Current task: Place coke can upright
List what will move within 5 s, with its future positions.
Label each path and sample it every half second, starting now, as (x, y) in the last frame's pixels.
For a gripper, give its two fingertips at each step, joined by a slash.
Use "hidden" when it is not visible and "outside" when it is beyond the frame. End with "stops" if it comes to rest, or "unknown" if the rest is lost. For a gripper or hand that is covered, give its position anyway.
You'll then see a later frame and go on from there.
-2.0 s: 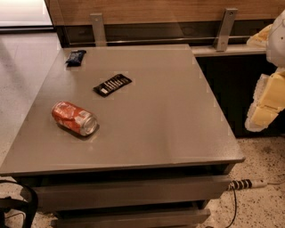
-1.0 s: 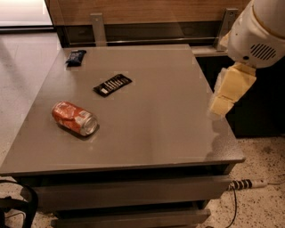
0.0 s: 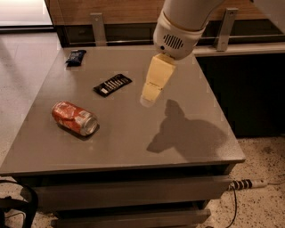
red coke can: (74, 118) (74, 118) (74, 118) (74, 118) (74, 118) (74, 118) (74, 118) (74, 118) (74, 118) (77, 116) (77, 110)
robot gripper: (146, 104)/(164, 40) (130, 106)/(151, 43) (121, 104)/(145, 43) (92, 105)/(129, 54) (69, 110)/(114, 63) (53, 122)/(103, 75) (49, 131)/(102, 85) (54, 135)/(105, 94) (61, 135)/(102, 98) (70, 130)/(96, 105) (73, 124)/(94, 102)

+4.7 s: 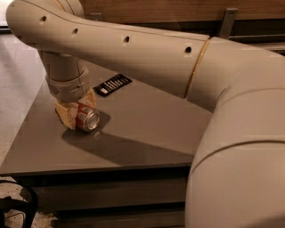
red coke can: (77, 115) (77, 108) (77, 100) (77, 89) (74, 82) (71, 81) (69, 82) (64, 86) (51, 96) (51, 99) (49, 103)
robot gripper: (73, 128)/(94, 107) (73, 121)/(94, 99) (73, 114)/(94, 91) (73, 104)/(92, 83) (72, 99)/(86, 78) (70, 100)/(81, 77) (69, 101)/(78, 77) (63, 105)/(72, 81) (48, 114)/(58, 88) (45, 116)/(57, 91) (42, 120)/(55, 95)

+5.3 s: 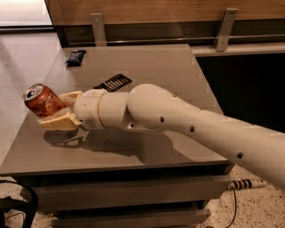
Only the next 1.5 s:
red coke can: (48, 106) (39, 108) (43, 111) (49, 114)
robot gripper: (39, 122)/(53, 98) (30, 124)/(45, 101) (33, 126)/(48, 105) (37, 128)/(52, 108)

